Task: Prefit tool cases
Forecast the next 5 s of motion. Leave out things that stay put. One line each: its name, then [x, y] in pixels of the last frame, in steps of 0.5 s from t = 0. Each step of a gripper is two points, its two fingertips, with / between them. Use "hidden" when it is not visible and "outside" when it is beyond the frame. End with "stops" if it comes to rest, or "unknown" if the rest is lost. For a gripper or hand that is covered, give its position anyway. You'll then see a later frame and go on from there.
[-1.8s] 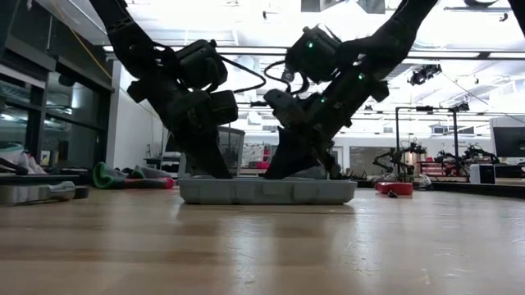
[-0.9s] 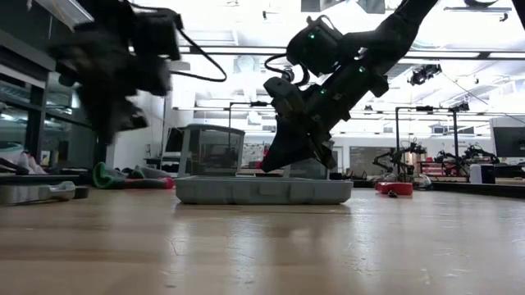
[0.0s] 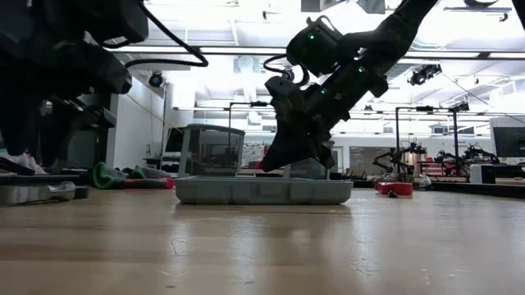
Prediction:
red-handled adjustable wrench: [25, 193] [25, 193] [34, 194] [113, 182] [191, 170] [256, 162] [265, 169] [275, 175] [269, 176] stops
robot's left gripper: [47, 166]/[18, 158] [35, 197]/[6, 192] [26, 222]/[18, 222] [125, 158]/[126, 156] [245, 137]/[246, 136] [305, 154]/[306, 153] [308, 171]/[309, 169] [295, 165]/[300, 160] [246, 167]/[246, 166] [248, 180]/[248, 180] [256, 177]/[256, 177]
robot's right gripper: [263, 168]/[263, 168] [292, 105]/[292, 105] [323, 101]/[323, 101] [331, 91]/[331, 91] [331, 87]/[331, 87] [340, 87]/[340, 87] [341, 88]/[341, 88] [341, 87]/[341, 87] [318, 124]/[318, 124] [338, 180]/[338, 180] [325, 163]/[325, 163]

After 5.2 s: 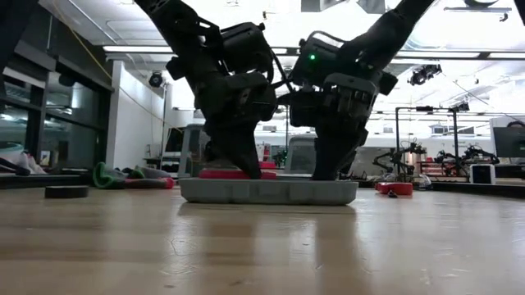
grey plastic tool case: [268, 192] [285, 190] [289, 190] [291, 190] [289, 191] stops
red-handled adjustable wrench: [266, 176] [277, 178] [279, 179] hidden hidden hidden hidden hidden hidden hidden hidden
robot's left gripper: [259, 176]/[259, 176] [289, 156]/[289, 156] [289, 158]/[289, 158] [279, 202]/[279, 202] [293, 149]/[293, 149] [301, 46]/[301, 46] outside outside [301, 34]/[301, 34] [263, 101]/[263, 101] [242, 129]/[242, 129]
robot's right gripper: [326, 196]/[326, 196] [321, 169]/[321, 169] [332, 177]/[332, 177] [337, 196]/[337, 196] [327, 150]/[327, 150] [311, 50]/[311, 50] outside outside [315, 5]/[315, 5] [355, 98]/[355, 98] [349, 100]/[349, 100]

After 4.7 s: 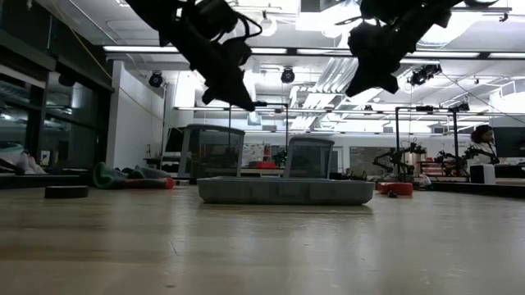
robot's left gripper: [254, 109]/[254, 109] [237, 146]/[238, 145] [252, 142]/[257, 137] [268, 157]/[274, 152] [264, 172]/[269, 167] [264, 187]/[269, 183] [267, 188]/[272, 185] [267, 187]/[268, 187] [272, 163]/[272, 163] [261, 146]/[261, 146] [260, 163]/[260, 163]
robot's right gripper: [349, 95]/[349, 95] [344, 106]/[344, 106] [325, 132]/[325, 133] [323, 133]/[323, 133] [324, 134]/[324, 134] [325, 135]/[325, 135] stops

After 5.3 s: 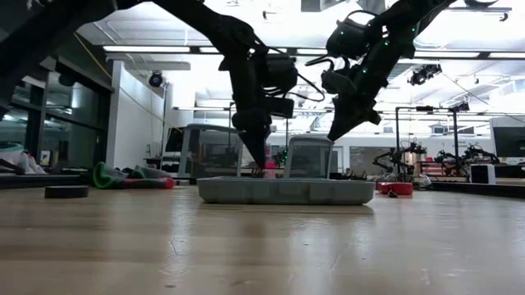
robot's left gripper: [263, 166]/[263, 166] [256, 164]/[256, 164] [212, 145]/[212, 145] [263, 152]/[263, 152] [274, 164]/[274, 165] [275, 164]/[271, 165] [247, 159]/[247, 159] [220, 180]/[220, 180] [243, 178]/[243, 178] [246, 177]/[246, 177] [249, 176]/[249, 176]
robot's right gripper: [330, 139]/[330, 139] [330, 139]/[330, 139] [326, 136]/[326, 136] [324, 134]/[324, 134] [324, 134]/[324, 134] [324, 134]/[324, 134] [305, 154]/[305, 154] [298, 170]/[298, 170] [283, 179]/[283, 179] [269, 164]/[269, 164] [271, 164]/[271, 164]

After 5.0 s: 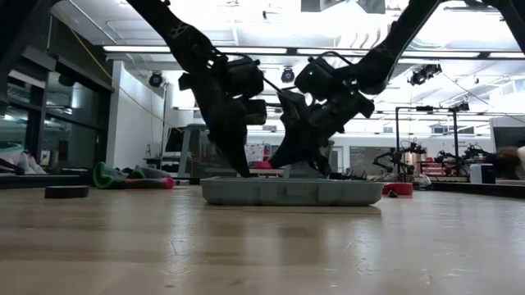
grey plastic tool case: [291, 192] [291, 192] [294, 192] [294, 192] [299, 192] [307, 193] [307, 193] [314, 194] stops
robot's left gripper: [248, 175]/[248, 175] [253, 167]/[253, 167] [261, 182]/[261, 182] [257, 174]/[257, 174] [229, 180]/[229, 180] [241, 184]/[241, 184] [261, 166]/[261, 166] [273, 191]/[273, 191] [272, 194]/[272, 194] [276, 169]/[276, 169] [273, 128]/[273, 128]
robot's right gripper: [271, 164]/[271, 164] [290, 180]/[290, 180] [295, 184]/[295, 184] [294, 183]/[294, 183] [292, 181]/[292, 181] [285, 176]/[285, 176] [284, 175]/[284, 175] [286, 176]/[286, 176] [294, 186]/[294, 186] [299, 180]/[299, 180] [261, 121]/[261, 121]

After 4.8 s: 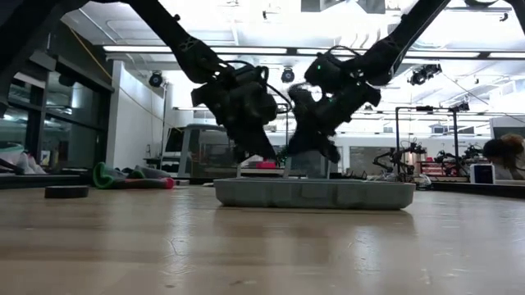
grey plastic tool case: [314, 194] [314, 194] [314, 194] [319, 195] [322, 195] [323, 198] stops
robot's left gripper: [274, 157]/[274, 157] [262, 83]/[262, 83] [253, 76]/[253, 76] [249, 74]/[249, 74] [251, 78]/[251, 78] [249, 104]/[249, 104] [228, 134]/[228, 134] [218, 155]/[218, 155] [210, 165]/[210, 165] [229, 143]/[229, 143] [251, 161]/[251, 161]
robot's right gripper: [286, 158]/[286, 158] [248, 90]/[248, 90] [233, 128]/[233, 128] [226, 146]/[226, 146] [257, 131]/[257, 131] [268, 166]/[268, 166] [265, 141]/[265, 141] [262, 152]/[262, 152] [249, 149]/[249, 149] [225, 108]/[225, 108] [221, 139]/[221, 139]

